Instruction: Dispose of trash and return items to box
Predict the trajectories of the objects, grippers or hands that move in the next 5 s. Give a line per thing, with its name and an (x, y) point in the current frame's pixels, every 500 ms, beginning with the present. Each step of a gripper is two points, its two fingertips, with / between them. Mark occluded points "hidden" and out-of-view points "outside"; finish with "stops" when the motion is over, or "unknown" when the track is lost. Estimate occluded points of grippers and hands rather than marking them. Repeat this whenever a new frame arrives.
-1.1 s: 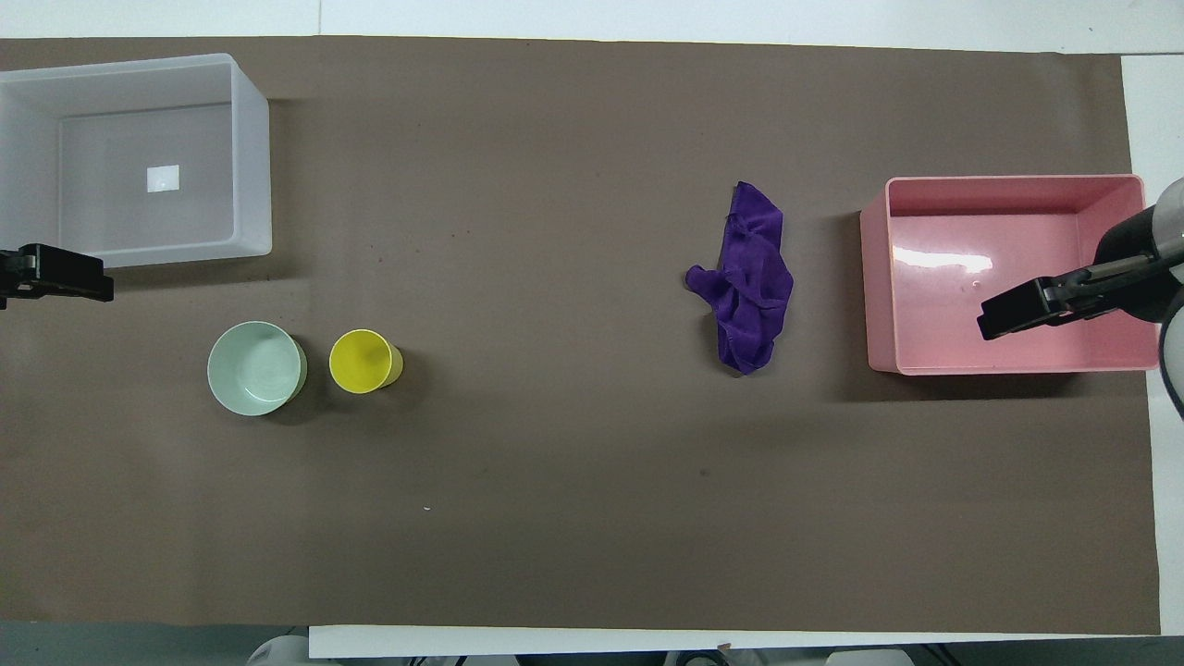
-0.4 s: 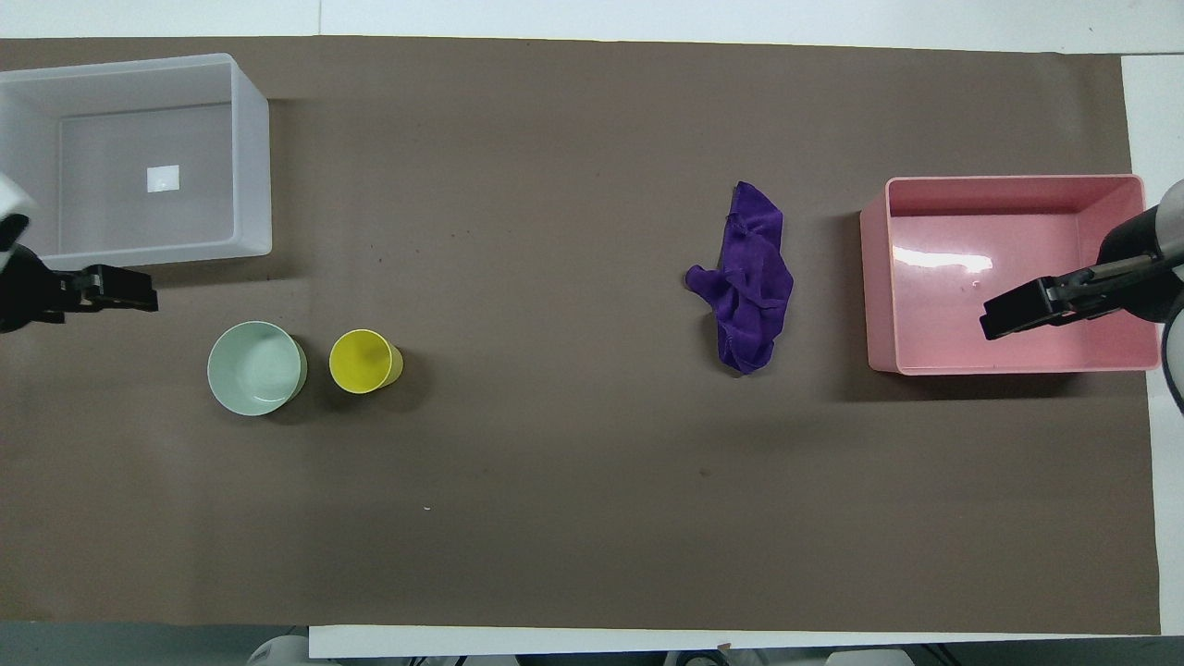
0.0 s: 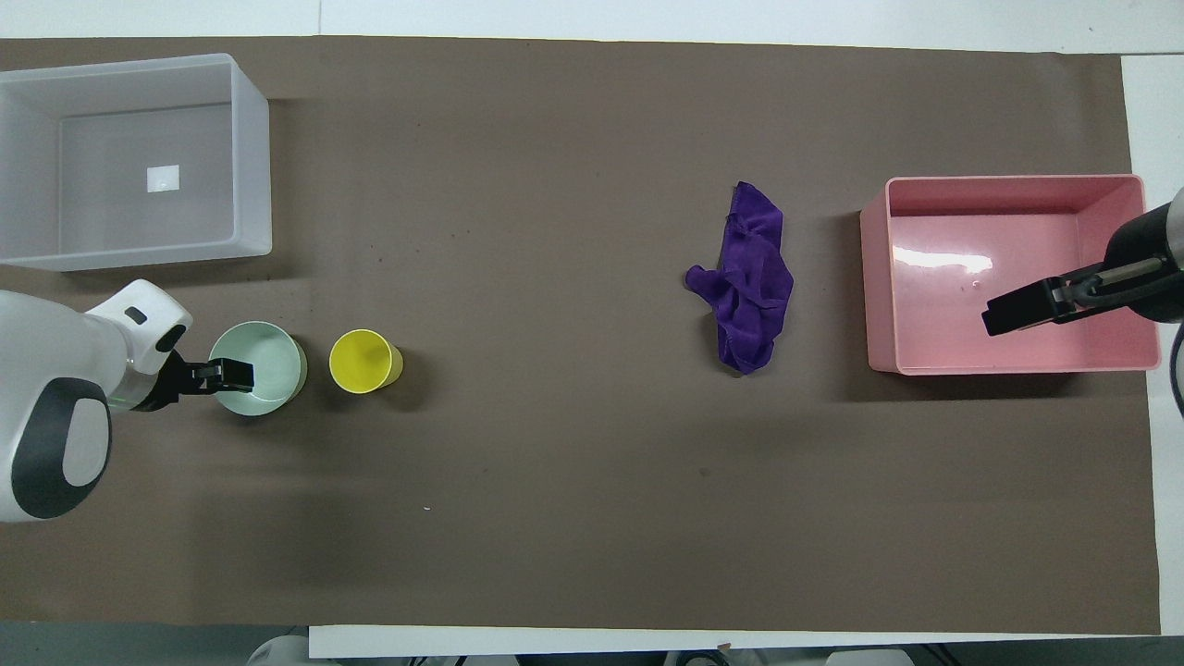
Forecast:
pale green bowl: (257, 368) (263, 366) (266, 365) (157, 237) (159, 171) (185, 178) stops
yellow cup: (366, 361) (366, 361) (366, 361) (366, 361) (366, 361) (366, 361) (366, 361) (366, 361) (366, 361) (366, 362) (353, 332)
purple cloth: (746, 279) (746, 279) (746, 279) (746, 279) (752, 279) (835, 270) (949, 267) (977, 288) (954, 293) stops
robot's left gripper: (243, 381)/(175, 391) (260, 388)/(238, 392) (230, 370)/(224, 371) (97, 250)/(94, 251) (110, 179)/(107, 180) (165, 201)/(156, 205) (131, 174)/(62, 203) (300, 313)/(228, 336) (339, 364)/(270, 385) (349, 370)/(311, 382) (333, 363)/(330, 364)
robot's right gripper: (1086, 300)/(991, 322) (874, 259)/(797, 278) (790, 272)/(727, 288) (758, 284)/(724, 293) (753, 280)/(746, 282) (837, 271)/(829, 272) (961, 264)/(953, 265) (995, 284)/(987, 285) (993, 292)/(950, 295) (1010, 267)/(937, 279) (1030, 271)/(947, 289)

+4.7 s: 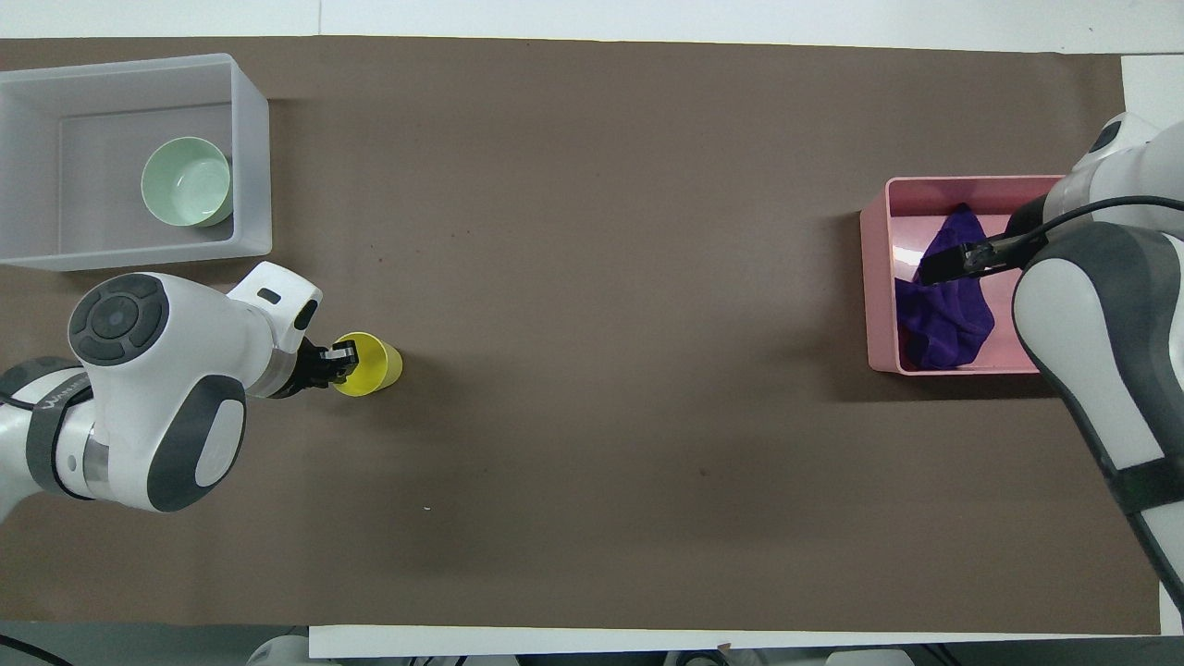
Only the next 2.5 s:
yellow cup: (366, 363) (346, 318) (213, 205) (182, 180) stops
robot's left gripper: (340, 372)/(322, 377) (326, 340)/(323, 341) (180, 221)/(178, 222) (107, 182)/(105, 183) (146, 200)/(140, 203) (138, 178)/(81, 205)
robot's right gripper: (1003, 260)/(928, 276) (1056, 281)/(968, 298) (1111, 307)/(1012, 322) (1100, 307)/(1001, 323) (1088, 301)/(991, 317) (1092, 300)/(995, 317)

